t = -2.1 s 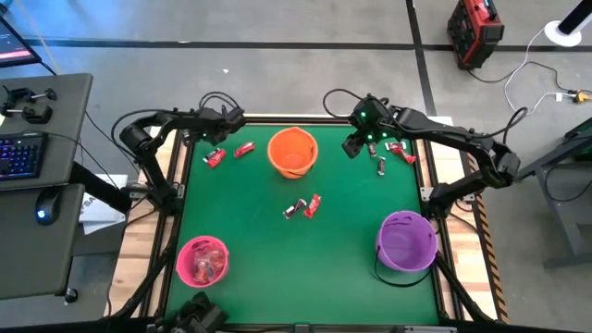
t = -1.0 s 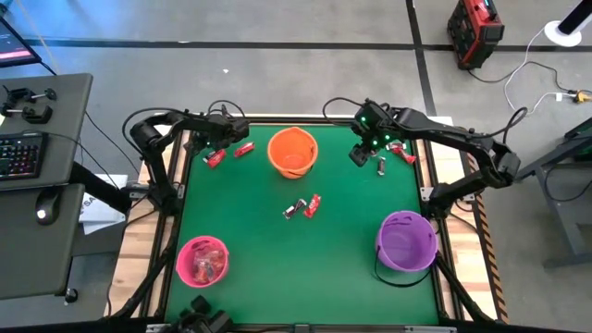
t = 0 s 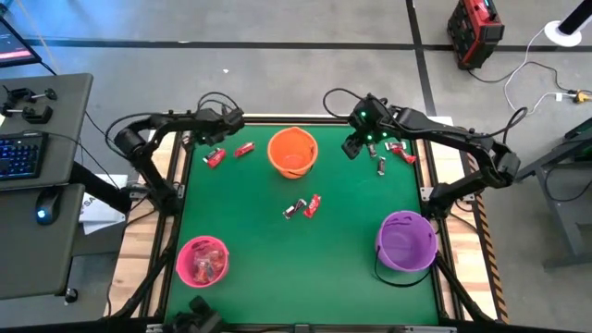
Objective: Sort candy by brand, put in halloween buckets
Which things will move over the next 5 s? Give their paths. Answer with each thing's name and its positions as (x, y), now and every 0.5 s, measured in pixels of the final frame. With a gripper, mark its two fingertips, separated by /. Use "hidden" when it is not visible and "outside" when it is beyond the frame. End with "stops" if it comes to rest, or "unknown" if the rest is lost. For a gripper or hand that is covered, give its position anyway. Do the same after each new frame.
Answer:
robot's left gripper: (199, 134)/(199, 134) (199, 136)/(199, 136) (205, 130)/(205, 130) (208, 122)/(208, 122) (210, 106)/(210, 106) (195, 113)/(195, 113) (198, 110)/(198, 110) (212, 95)/(212, 95) (211, 100)/(211, 100) (226, 109)/(226, 109) (211, 141)/(211, 141)
robot's right gripper: (343, 144)/(350, 138) (344, 145)/(351, 139) (344, 148)/(351, 142) (341, 144)/(348, 138) (339, 142)/(346, 136) (340, 142)/(347, 137) (340, 139)/(348, 134) (340, 139)/(348, 135) (338, 137)/(347, 132) (337, 136)/(345, 130) (333, 133)/(341, 128)

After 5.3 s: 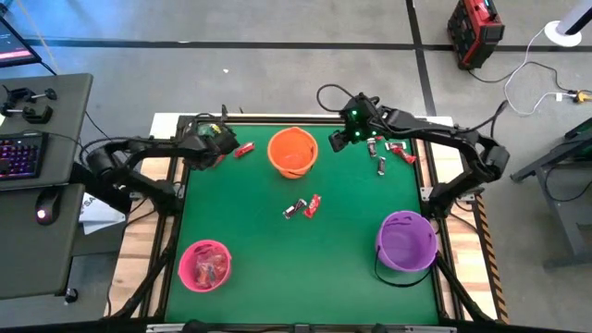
robot's left gripper: (204, 141)/(204, 141) (211, 129)/(211, 129) (211, 129)/(211, 129) (199, 130)/(199, 130) (202, 136)/(202, 136) (203, 136)/(203, 136) (199, 139)/(201, 136) (194, 139)/(200, 132) (197, 140)/(197, 139) (207, 129)/(207, 129) (220, 107)/(220, 107)
robot's right gripper: (329, 140)/(337, 136) (334, 143)/(342, 141) (342, 134)/(349, 132) (342, 134)/(349, 131) (338, 141)/(345, 139) (337, 142)/(345, 139) (337, 141)/(344, 139) (337, 141)/(344, 139) (337, 140)/(343, 139) (342, 120)/(345, 118) (347, 109)/(348, 109)

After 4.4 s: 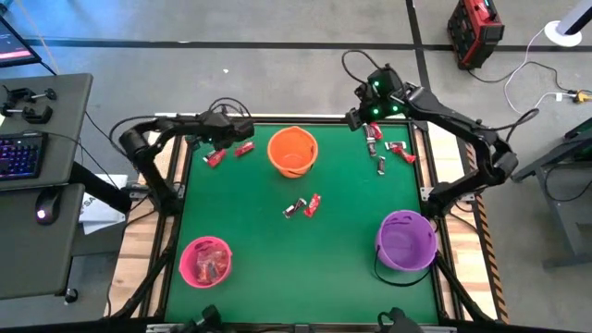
orange bucket: (292, 153) (292, 153) (292, 153) (292, 153) (296, 155) (301, 157) (317, 167) (335, 178) (336, 172) (327, 179) (327, 178)
pink bucket: (205, 263) (205, 263) (203, 256) (201, 246) stops
red candy bar: (244, 149) (244, 149) (244, 149) (244, 149) (246, 151) (248, 153) (252, 155) (255, 157) (255, 157) (255, 157) hidden
clear-wrapped candy: hidden (203, 132) (203, 132) (203, 132) hidden hidden hidden hidden (242, 152) hidden hidden
robot's left gripper: (204, 130)/(204, 130) (232, 111)/(232, 111) (209, 121)/(209, 121) (201, 121)/(201, 121) (208, 137)/(208, 137) (229, 143)/(229, 143) (248, 159)/(248, 159) (242, 137)/(242, 137) (247, 110)/(247, 110) (276, 143)/(276, 143) (311, 155)/(311, 155)
robot's right gripper: (341, 121)/(345, 119) (345, 111)/(345, 111) (352, 100)/(352, 100) (354, 102)/(354, 102) (355, 106)/(355, 106) (355, 106)/(355, 106) (355, 104)/(355, 104) (356, 123)/(356, 123) (357, 157)/(357, 157) (343, 170)/(343, 170) (340, 173)/(340, 173)

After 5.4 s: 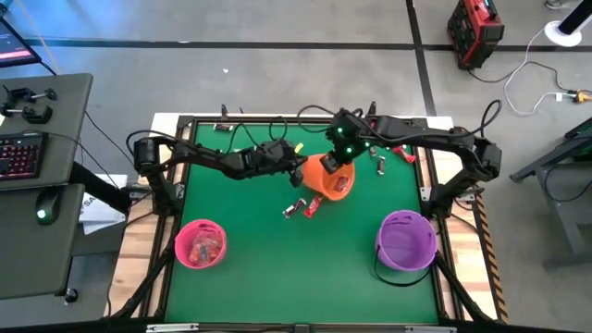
orange bucket: (327, 177) (310, 161) (314, 155) stops
clear-wrapped candy: hidden hidden (242, 152) (242, 152) (232, 148) hidden hidden hidden hidden hidden (198, 248)
robot's left gripper: (308, 159)/(308, 159) (288, 157)/(288, 157) (251, 136)/(252, 137) (244, 142)/(252, 151) (241, 144)/(248, 154) (236, 141)/(240, 153) (233, 147)/(234, 158) (238, 153)/(239, 154) (233, 207)/(233, 207) (196, 242)/(199, 246) (216, 219)/(221, 232)
robot's right gripper: (325, 166)/(325, 166) (315, 157)/(315, 157) (314, 146)/(314, 146) (314, 146)/(314, 146) (314, 147)/(314, 147) (314, 147)/(314, 147) (314, 147)/(314, 147) (314, 147)/(314, 147) (314, 146)/(314, 146) (314, 146)/(314, 146) (322, 149)/(322, 149)

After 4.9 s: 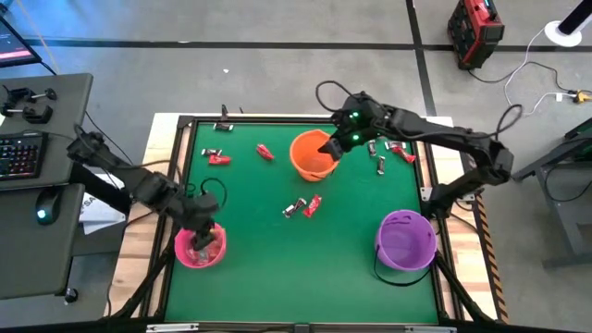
red candy bar: (313, 205) (313, 205) (313, 205) (313, 205) (313, 205) (317, 211) (329, 204) (325, 164) (319, 135) hidden (314, 156)
robot's left gripper: (211, 227)/(215, 239) (238, 188)/(248, 196) (237, 145)/(247, 155) (239, 131)/(248, 142) (240, 132)/(248, 143) (240, 132)/(248, 142) (239, 132)/(248, 142) (240, 131)/(250, 140) (249, 135)/(258, 142) stops
robot's right gripper: (318, 150)/(318, 150) (341, 155)/(341, 155) (333, 181)/(333, 181) (310, 204)/(321, 204) (310, 199)/(321, 202) (313, 202)/(320, 203) (344, 209)/(344, 209) (323, 145)/(323, 145) (313, 141)/(316, 139) (330, 128)/(343, 127) (371, 127)/(385, 128)

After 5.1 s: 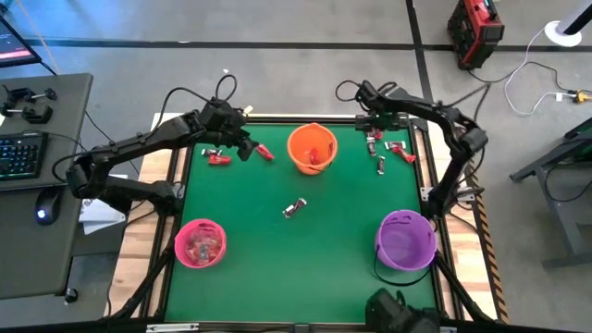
red candy bar: (265, 152) (265, 152) (265, 152) (265, 152) (265, 152) (265, 152) (265, 152) (265, 153) (270, 123) (300, 146) (312, 154)
red candy bar: (376, 130) (376, 130) (376, 130) (342, 123) (316, 130) (304, 157) stops
robot's left gripper: (250, 135)/(258, 143) (248, 132)/(257, 141) (248, 132)/(257, 140) (247, 131)/(256, 140) (248, 132)/(256, 140) (250, 133)/(257, 144) (263, 147)/(261, 160) (268, 154)/(267, 163) (275, 126)/(276, 129) (309, 138)/(310, 145) (304, 120)/(308, 133)
robot's right gripper: (371, 130)/(385, 130) (371, 135)/(385, 135) (379, 136)/(381, 136) (377, 133)/(377, 133) (316, 140)/(316, 140) (306, 145)/(316, 143) (308, 130)/(320, 126) (311, 139)/(324, 134) (331, 116)/(343, 111) (338, 115)/(353, 111) (386, 144)/(403, 144)

